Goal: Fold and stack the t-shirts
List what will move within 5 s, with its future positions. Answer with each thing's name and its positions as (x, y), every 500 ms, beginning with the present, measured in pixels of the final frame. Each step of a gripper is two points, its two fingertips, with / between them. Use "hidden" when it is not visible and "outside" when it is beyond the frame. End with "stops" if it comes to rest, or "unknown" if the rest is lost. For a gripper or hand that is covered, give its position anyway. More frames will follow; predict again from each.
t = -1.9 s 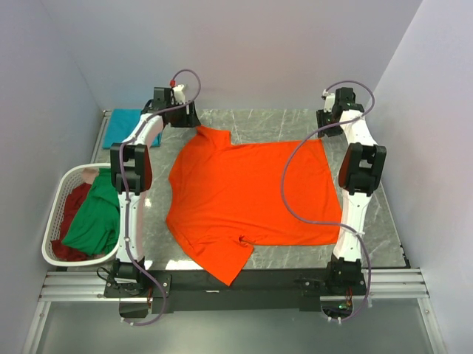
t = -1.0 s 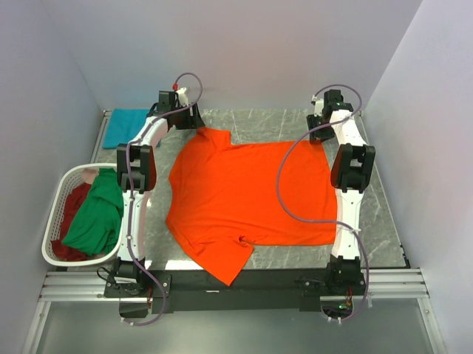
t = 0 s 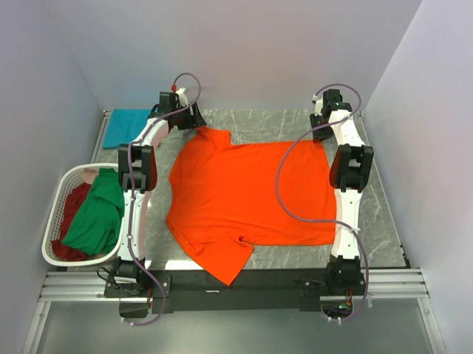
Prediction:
orange t-shirt: (248, 198) (248, 198) (248, 198) (248, 197) (248, 197) (249, 201) (250, 205) (251, 208) stops
robot's left gripper: (195, 127)/(206, 125) (196, 127)/(204, 125) (202, 123)/(202, 123) (198, 115)/(198, 115) (194, 123)/(194, 123) (190, 137)/(190, 137) (190, 157)/(190, 157) (193, 177)/(193, 177) (197, 188)/(197, 188) (200, 196)/(200, 196) (198, 205)/(198, 205)
robot's right gripper: (313, 141)/(319, 141) (315, 141)/(315, 141) (315, 141)/(315, 141) (317, 136)/(317, 136) (320, 135)/(320, 135) (324, 141)/(324, 141) (324, 150)/(324, 150) (324, 157)/(324, 157) (325, 162)/(325, 162) (325, 163)/(325, 163) (326, 169)/(326, 169)

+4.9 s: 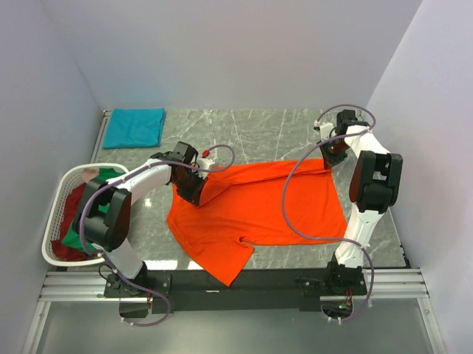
robot's left gripper: (198, 205)/(198, 205) (200, 208)/(201, 210) (206, 182)/(212, 188) (213, 183)/(220, 186) (231, 203)/(234, 206) (184, 183)/(188, 184) (175, 182)/(180, 181) (181, 178)/(183, 178) (181, 189)/(181, 189) (178, 193)/(180, 192) (166, 173)/(174, 170)

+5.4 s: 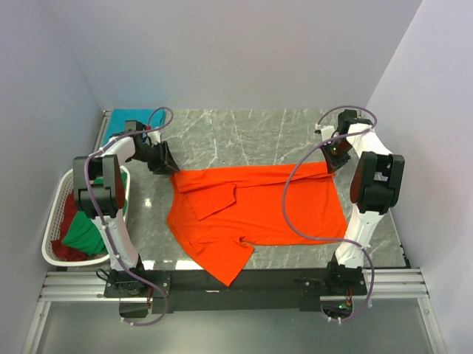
orange t-shirt: (251, 211) (251, 211) (251, 211) (251, 211) (250, 201) stops
robot's left gripper: (174, 173)/(179, 171) (177, 166)/(177, 166) (167, 165)/(174, 163) (195, 171)/(199, 172) (192, 166)/(198, 166) (192, 181)/(198, 185) (193, 201)/(200, 206) (190, 200)/(200, 199) (195, 205)/(204, 202) (198, 203)/(204, 200) (201, 201)/(201, 201)
robot's right gripper: (330, 173)/(330, 173) (330, 173)/(330, 173) (334, 174)/(341, 171) (318, 168)/(320, 168) (323, 167)/(324, 166) (314, 162)/(316, 161) (287, 167)/(289, 167) (239, 171)/(245, 171) (234, 182)/(241, 183) (232, 185)/(239, 185) (231, 184)/(235, 184)

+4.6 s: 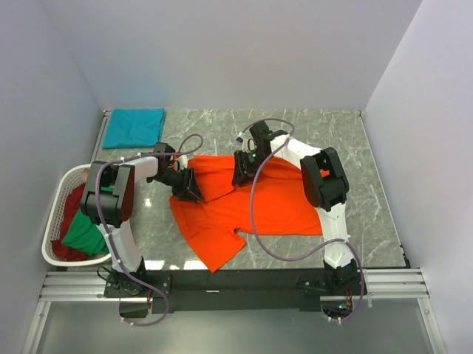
robot's left gripper: (199, 202)/(204, 199) (201, 201)/(201, 201) (201, 201)/(201, 201) (200, 201)/(200, 201) (202, 206)/(203, 206) (198, 174)/(204, 174) (195, 171)/(200, 170) (227, 164)/(234, 169) (233, 168)/(240, 175) (233, 173)/(239, 179) (235, 182)/(235, 182)
robot's right gripper: (232, 185)/(238, 186) (230, 184)/(235, 184) (231, 189)/(231, 190) (231, 189)/(231, 189) (233, 192)/(233, 192) (252, 178)/(256, 178) (311, 168)/(312, 168) (315, 163)/(317, 163) (320, 165)/(321, 165) (322, 170)/(324, 170) (324, 172)/(326, 172)

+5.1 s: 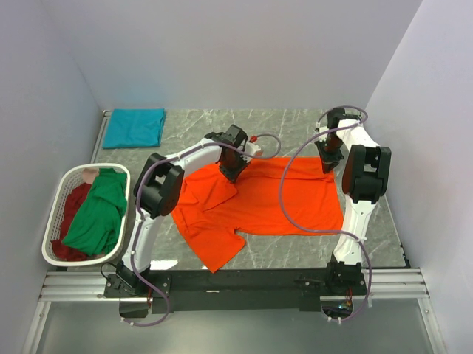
robot's left gripper: (235, 183)/(235, 183) (229, 183)/(229, 184) (229, 185)/(230, 186) (230, 186)/(230, 186) (229, 184)/(229, 184) (225, 180)/(228, 182) (229, 184)/(233, 188) (230, 186)/(231, 186) (228, 184)/(228, 184) (229, 183)/(229, 183) (206, 169)/(211, 171)
robot's right gripper: (324, 172)/(326, 172) (324, 174)/(329, 173) (324, 176)/(328, 174) (325, 175)/(330, 173) (331, 178)/(331, 178) (333, 169)/(333, 169) (328, 173)/(335, 169) (329, 179)/(331, 178) (330, 178)/(330, 178) (332, 176)/(332, 176) (326, 157)/(327, 156)

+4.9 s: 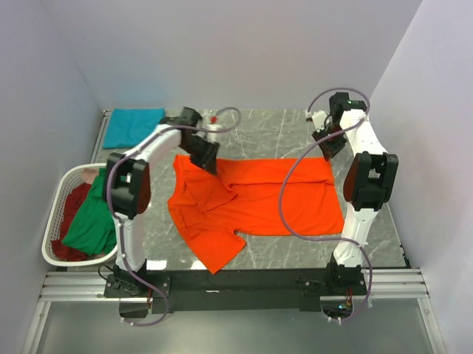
orange t-shirt: (250, 202) (250, 202) (251, 189) (250, 181) stops
robot's left gripper: (212, 173)/(217, 175) (190, 174)/(194, 175) (192, 159)/(196, 160) (188, 148)/(195, 150) (191, 182)/(196, 183) (182, 175)/(190, 178) (183, 185)/(189, 193) (188, 189)/(194, 199) (186, 189)/(192, 199) (191, 198)/(194, 208) (195, 203)/(197, 214)
robot's right gripper: (326, 161)/(330, 159) (323, 174)/(323, 174) (328, 151)/(328, 151) (322, 139)/(329, 135) (313, 175)/(317, 173) (310, 175)/(322, 167) (323, 215)/(329, 206) (328, 211)/(331, 204) (329, 213)/(331, 207) (334, 211)/(334, 211) (333, 210)/(333, 210)

